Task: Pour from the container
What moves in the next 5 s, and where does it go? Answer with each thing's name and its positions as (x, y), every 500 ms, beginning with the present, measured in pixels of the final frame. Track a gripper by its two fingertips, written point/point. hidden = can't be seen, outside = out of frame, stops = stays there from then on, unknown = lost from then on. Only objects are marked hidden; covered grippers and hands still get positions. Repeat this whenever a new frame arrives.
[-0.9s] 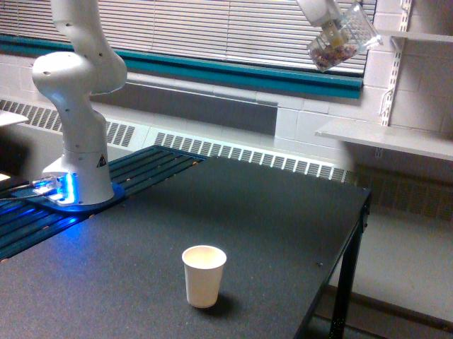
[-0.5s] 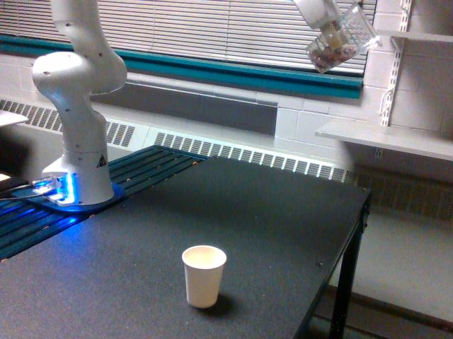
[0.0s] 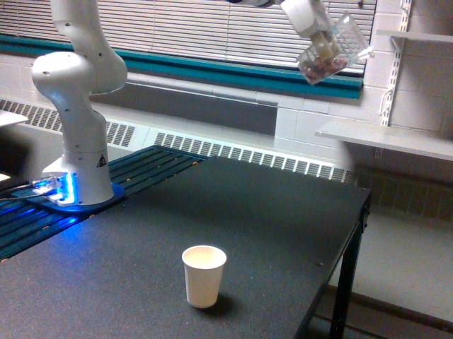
clear plastic container: (333, 51) (305, 90) (279, 127) (241, 152) (206, 174) (177, 201) (169, 211) (168, 219) (174, 221) (178, 221) (178, 221)
wrapped candies: (323, 69) (294, 108) (267, 144) (228, 166) (191, 187) (162, 213) (154, 223) (153, 230) (160, 231) (164, 230) (165, 231)
gripper: (330, 59)/(331, 59) (304, 93)/(305, 93) (274, 137)/(275, 136) (241, 158)/(243, 158) (200, 177)/(203, 177) (171, 205)/(174, 205) (163, 215)/(166, 214) (162, 222)/(165, 222) (169, 224)/(172, 224) (180, 221)/(182, 221) (179, 220)/(180, 220)

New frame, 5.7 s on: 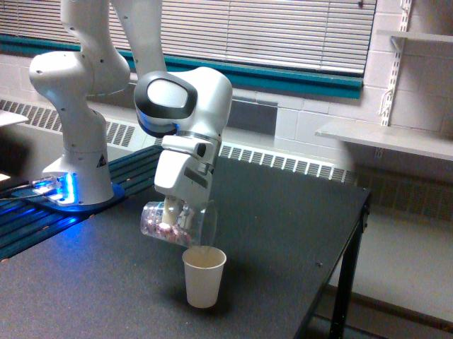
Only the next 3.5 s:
clear plastic container: (179, 222) (175, 223) (171, 224) (167, 224) (174, 222) stops
wrapped candies: (166, 231) (167, 233) (168, 235) (165, 235) (172, 233) (181, 236) (183, 238) (198, 247)
gripper: (177, 224)/(178, 225) (177, 226)/(178, 227) (171, 226)/(172, 226) (164, 224)/(165, 225) (173, 223)/(174, 223) stops

